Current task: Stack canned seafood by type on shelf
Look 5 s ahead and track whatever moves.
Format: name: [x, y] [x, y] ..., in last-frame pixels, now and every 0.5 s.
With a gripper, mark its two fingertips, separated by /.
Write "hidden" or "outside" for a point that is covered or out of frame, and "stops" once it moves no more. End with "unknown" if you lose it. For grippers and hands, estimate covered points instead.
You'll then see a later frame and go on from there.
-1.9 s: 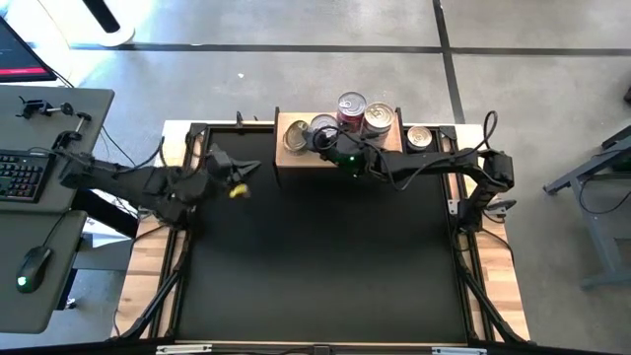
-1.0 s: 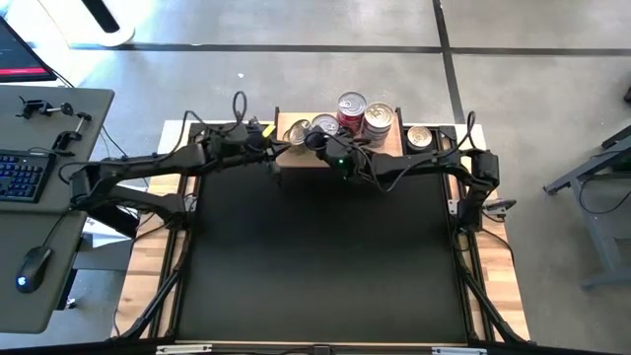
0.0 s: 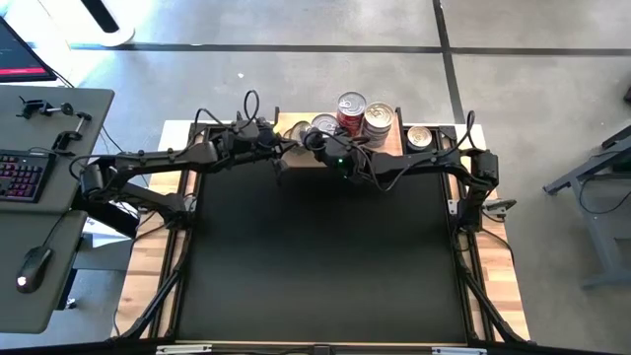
gold can: [300, 134] [296, 137] [295, 138] [296, 137] [296, 137] [295, 136] [295, 136] [295, 136] [295, 136] [292, 135] [284, 134]
left gripper: [297, 141]/[297, 144] [281, 127]/[281, 130] [275, 124]/[275, 127] [274, 126]/[274, 129] [272, 134]/[272, 137] [270, 144]/[270, 147] [268, 154]/[268, 157] [269, 158]/[269, 160] [269, 162]/[269, 164] [268, 161]/[268, 163] [261, 159]/[261, 162]
right gripper: [304, 136]/[303, 144] [294, 139]/[294, 144] [293, 142]/[293, 146] [293, 141]/[294, 144] [298, 144]/[299, 148] [304, 148]/[305, 153] [310, 153]/[311, 158] [353, 179]/[354, 184] [379, 166]/[380, 171] [393, 154]/[393, 158] [386, 153]/[386, 157]

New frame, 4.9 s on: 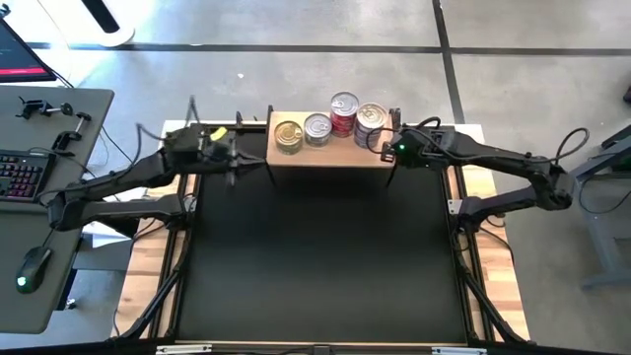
gold can: [288, 134] [270, 131] stops
gold can: [289, 142] [271, 138] stops
stack of silver cans: [317, 129] [300, 127] [300, 127] [300, 127] [300, 127] [299, 128] stops
stack of red cans: [343, 114] [325, 113] [325, 113] [325, 113] [325, 113] [325, 115] [326, 118] stops
stack of pale pink cans: [370, 125] [350, 126] [350, 126] [350, 126] [350, 126] [349, 128] [350, 132] [351, 137] stops
pale pink can with gold lid: hidden hidden [418, 139] [418, 139] [416, 147] [420, 165] [421, 176] [416, 181] [405, 205] [395, 229] [364, 240]
wooden shelf: [331, 143] [314, 142] [314, 142] [314, 142] [314, 142] [314, 143] [314, 146] stops
left gripper: [265, 160]/[265, 163] [245, 156]/[245, 159] [245, 152]/[245, 155] [247, 145]/[247, 148] [249, 146]/[249, 149] [249, 148]/[249, 150] [249, 149]/[249, 151] [249, 148]/[249, 151] [250, 154]/[250, 157] [251, 160]/[251, 163] [257, 190]/[257, 193]
right gripper: [388, 155]/[388, 159] [375, 146]/[375, 150] [406, 141]/[430, 143] [406, 136]/[432, 139] [405, 145]/[422, 150] [408, 161]/[418, 168] [409, 171]/[417, 178] [405, 177]/[413, 184] [395, 200]/[402, 209] [385, 223]/[392, 235] [356, 233]/[363, 246]

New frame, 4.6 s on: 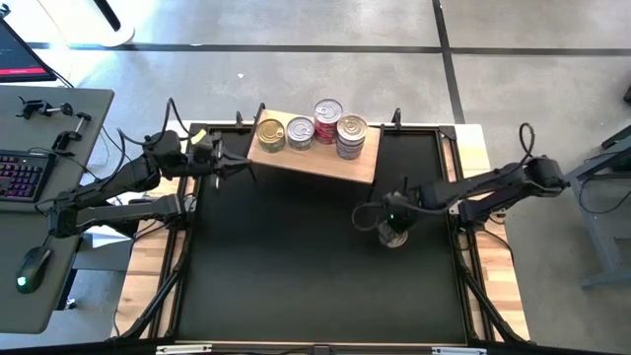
pale pink can with gold lid: [392, 234] [357, 242] [322, 249] [307, 252] [307, 252] [306, 252] [306, 252] [305, 252] [304, 253] [301, 256] [298, 258]
left gripper: [251, 161]/[251, 164] [259, 197]/[258, 200] [266, 234]/[265, 237] [275, 251]/[274, 255] [285, 255]/[283, 261] [293, 258]/[290, 265] [294, 258]/[291, 265] [295, 258]/[292, 265] [295, 259]/[293, 265] [295, 259]/[292, 265] [285, 255]/[282, 261]
right gripper: [383, 228]/[389, 240] [349, 235]/[357, 248] [315, 242]/[324, 256] [305, 247]/[312, 262] [312, 251]/[314, 267] [316, 254]/[315, 270] [314, 250]/[315, 268] [311, 247]/[314, 266] [310, 245]/[313, 264] [307, 246]/[313, 261] [305, 244]/[316, 259]

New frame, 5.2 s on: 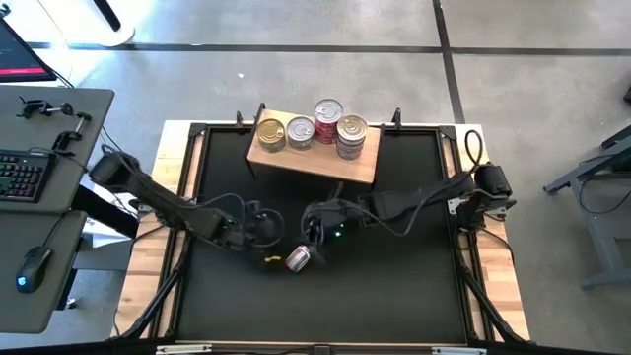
pale pink can with gold lid: [298, 258] hidden hidden hidden [311, 174] [338, 131] [350, 116] [351, 117] [351, 120] stops
left gripper: [278, 252]/[275, 257] [271, 239]/[270, 243] [266, 228]/[266, 230] [260, 217]/[260, 219] [235, 179]/[235, 182] [240, 183]/[240, 186] stops
right gripper: [306, 242]/[318, 259] [298, 246]/[312, 264] [292, 249]/[306, 268] [293, 239]/[306, 251] [301, 189]/[316, 180] [330, 141]/[346, 123] [342, 129]/[357, 108] [343, 131]/[358, 108] [343, 134]/[358, 110] [345, 139]/[358, 109] [347, 153]/[358, 106]

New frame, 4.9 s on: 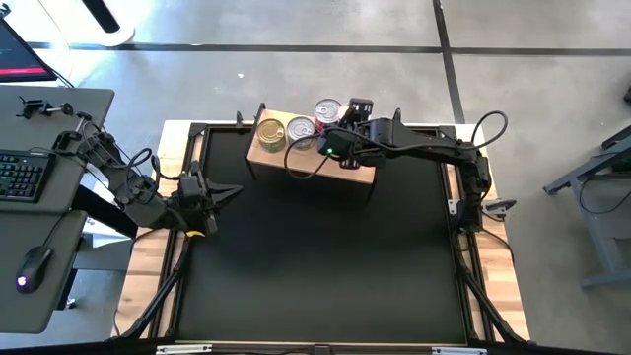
stack of pale pink cans: [351, 137] [351, 137] [351, 137] [351, 137] [351, 137] [351, 137] [351, 137] [351, 137] [353, 135] [358, 131] [360, 126]
pale pink can with gold lid: [352, 123] [352, 123] [352, 123] [352, 123] [352, 123] [352, 123] [352, 123] [353, 123] [355, 121] [360, 115] [363, 110]
wooden shelf: [314, 149] [314, 149] [314, 149] [314, 149] [314, 149] [314, 149] [314, 149] [315, 149] [317, 147] [322, 144] [325, 142]
left gripper: [243, 186]/[243, 188] [243, 186]/[243, 188] [243, 185]/[243, 187] [248, 185]/[248, 187] [255, 185]/[255, 187] [260, 184]/[260, 186] [258, 178]/[258, 181] [257, 174]/[257, 177] [259, 172]/[259, 175] [261, 172]/[261, 175] [266, 174]/[266, 176]
right gripper: [347, 153]/[358, 106] [347, 153]/[359, 106] [347, 153]/[360, 105] [343, 167]/[354, 128] [339, 184]/[347, 158] [338, 197]/[344, 183] [353, 199]/[360, 188] [365, 195]/[371, 188] [372, 184]/[376, 180] [377, 174]/[382, 171] [378, 168]/[383, 165]

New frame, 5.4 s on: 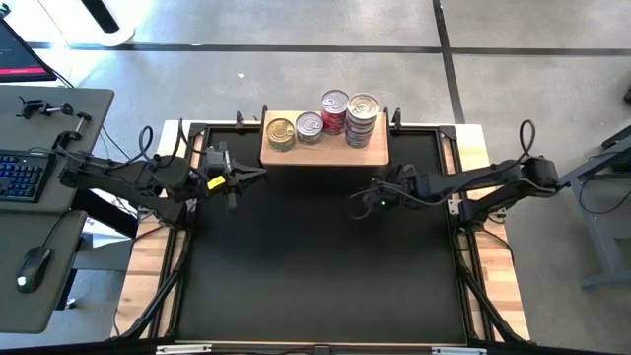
left gripper: [267, 170]/[267, 173] [257, 179]/[257, 182] [247, 188]/[247, 191] [245, 194]/[245, 197] [247, 198]/[247, 201] stops
right gripper: [376, 177]/[380, 173] [377, 171]/[380, 170] [379, 166]/[380, 168] [382, 177]/[383, 179] [387, 198]/[387, 201] [391, 220]/[392, 222] [391, 216]/[391, 218] [394, 212]/[394, 214] stops

